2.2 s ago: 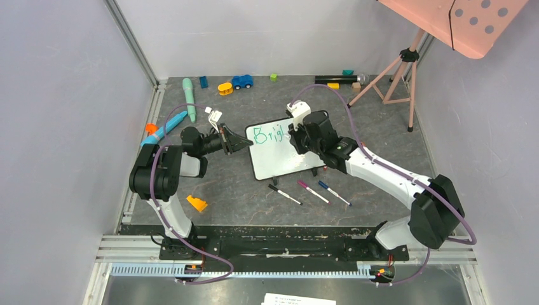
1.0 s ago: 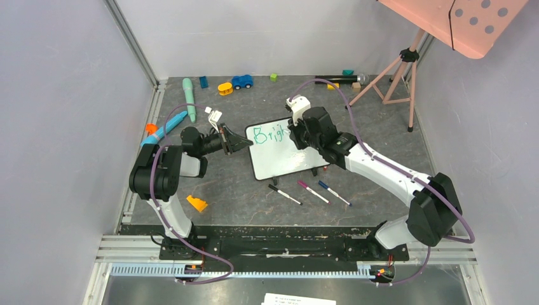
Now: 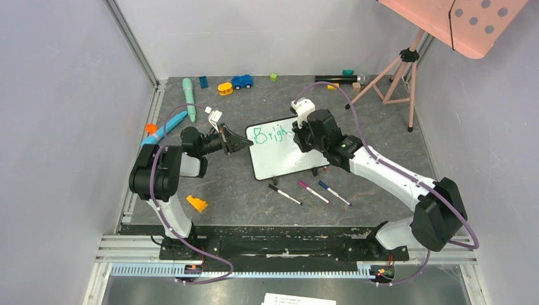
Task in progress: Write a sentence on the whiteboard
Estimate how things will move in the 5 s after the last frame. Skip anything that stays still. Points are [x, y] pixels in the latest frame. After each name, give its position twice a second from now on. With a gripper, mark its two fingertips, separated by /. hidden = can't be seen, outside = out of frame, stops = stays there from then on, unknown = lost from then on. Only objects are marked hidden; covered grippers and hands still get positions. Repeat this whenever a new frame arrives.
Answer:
green-ink marker: [300, 139] [301, 135] [298, 136] [301, 134] [301, 133] [300, 131] [300, 132] [302, 138] [306, 141] [309, 139] [315, 137]
robot's right gripper: [296, 138]/[297, 137] [297, 132]/[298, 132] [296, 134]/[297, 133] [298, 132]/[299, 132] [300, 129]/[301, 129] [297, 127]/[298, 126] [296, 128]/[297, 127] [300, 137]/[301, 136] [302, 139]/[303, 139] [305, 136]/[306, 136] [310, 133]/[311, 133]

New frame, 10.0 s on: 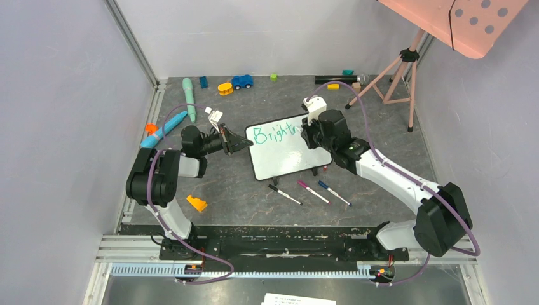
green-ink marker: [307, 136] [310, 136] [311, 140] [313, 139] [313, 138] [314, 138] [317, 136] [316, 137] [316, 138] [318, 138] [320, 134]
robot's right gripper: [304, 133]/[305, 132] [307, 132]/[308, 131] [308, 139]/[309, 138] [310, 136]/[311, 136] [310, 136]/[311, 135] [311, 135]/[312, 134] [314, 132]/[315, 132] [311, 130]/[312, 130] [311, 135]/[311, 135] [315, 136]/[316, 135] [317, 131]/[318, 131]

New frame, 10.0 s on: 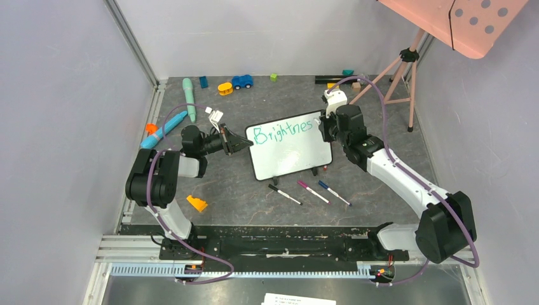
green-ink marker: [324, 128] [324, 129] [326, 132] [328, 137] [329, 139] [330, 141] [325, 147] [310, 154] [293, 159] [283, 157] [275, 156]
robot's right gripper: [321, 126]/[322, 125] [320, 127]/[321, 127] [323, 130]/[324, 129] [325, 135]/[326, 134] [323, 133]/[324, 132] [329, 137]/[330, 136] [322, 145]/[323, 145] [306, 151]/[307, 151] [283, 156]/[284, 155] [278, 157]/[278, 157] [273, 156]/[274, 155]

